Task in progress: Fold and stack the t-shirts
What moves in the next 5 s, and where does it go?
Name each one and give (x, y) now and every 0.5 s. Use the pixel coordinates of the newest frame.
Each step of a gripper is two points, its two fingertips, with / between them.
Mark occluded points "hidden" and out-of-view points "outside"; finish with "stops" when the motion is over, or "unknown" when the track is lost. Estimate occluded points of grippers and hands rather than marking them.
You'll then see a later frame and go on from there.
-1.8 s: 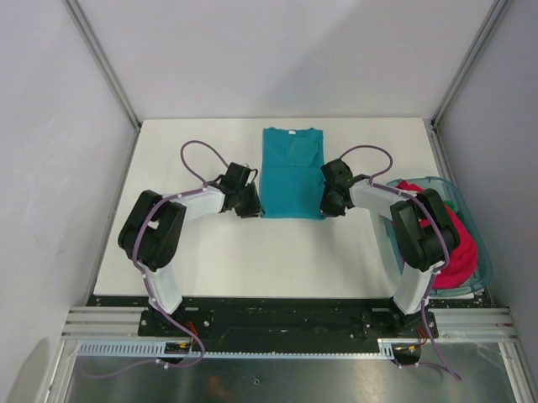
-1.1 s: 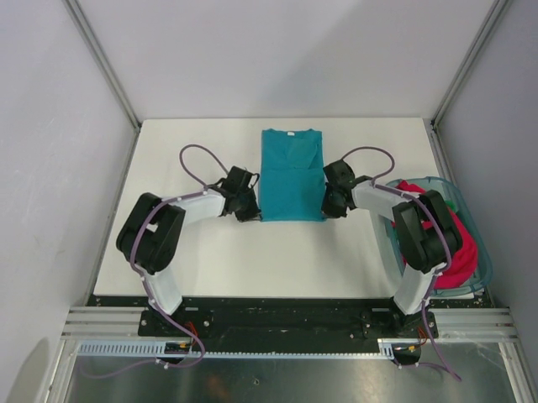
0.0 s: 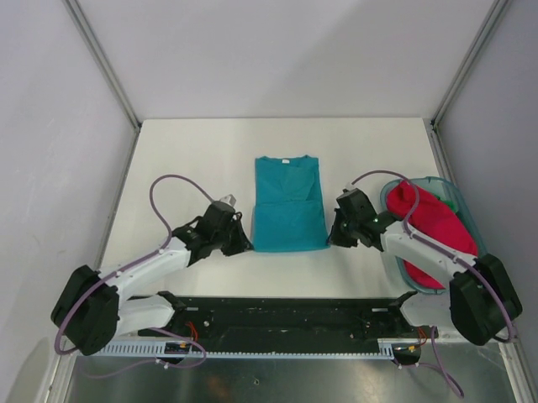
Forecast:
teal t-shirt: (289, 205) (288, 212) (289, 204) (290, 192) (291, 180) (287, 179) (288, 191) (291, 217) (288, 213) (285, 207) (284, 206)
robot's left gripper: (253, 247)/(253, 247) (247, 251)/(247, 251) (251, 220)/(251, 220) (255, 165)/(255, 165) (259, 161)/(259, 161) (247, 167)/(247, 167) (251, 175)/(251, 175) (257, 193)/(257, 193) (250, 183)/(250, 183) (242, 178)/(248, 176) (254, 214)/(258, 213)
robot's right gripper: (328, 242)/(328, 242) (327, 249)/(327, 249) (324, 217)/(324, 217) (324, 174)/(324, 174) (316, 154)/(316, 154) (306, 152)/(306, 152) (313, 179)/(313, 179) (325, 199)/(325, 199) (322, 172)/(334, 178) (312, 188)/(319, 190) (296, 207)/(302, 207)

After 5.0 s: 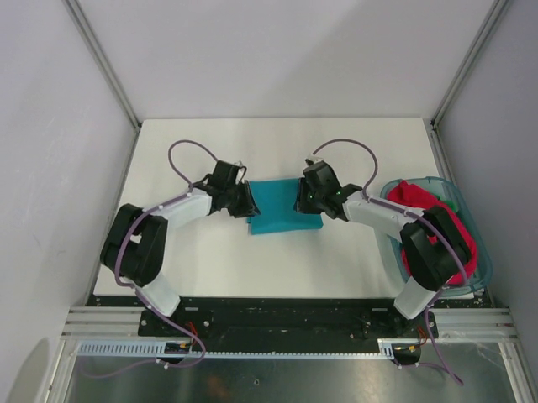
robot's left gripper: (256, 214)/(260, 213) (290, 217)/(291, 217) (290, 216)/(290, 216) (286, 214)/(287, 214) (286, 214)/(287, 214) (285, 207)/(287, 207) (279, 222)/(280, 222) (269, 215)/(271, 214) (244, 201)/(252, 198) (245, 194)/(252, 192) (246, 195)/(251, 194)
robot's right gripper: (296, 207)/(302, 207) (312, 215)/(316, 215) (318, 226)/(329, 227) (316, 221)/(323, 221) (319, 223)/(324, 224) (322, 213)/(327, 213) (308, 221)/(313, 221) (306, 224)/(313, 225) (306, 210)/(317, 211) (311, 209)/(323, 210) (312, 209)/(324, 210)

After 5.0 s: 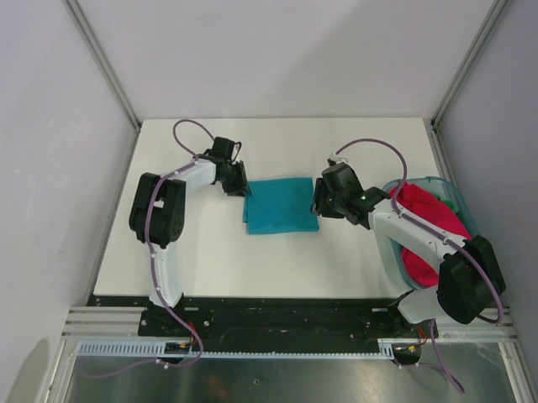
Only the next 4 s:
teal t-shirt: (282, 206) (273, 203) (242, 182) (213, 162) (195, 151) (187, 149) (177, 145) stops
robot's left gripper: (246, 195)/(251, 194) (247, 193)/(247, 193) (217, 164)/(217, 164) (188, 147)/(188, 147) (170, 136)/(170, 136) (159, 136)/(159, 136) (150, 127)/(158, 126) (147, 135)/(171, 130) (215, 163)/(240, 161)

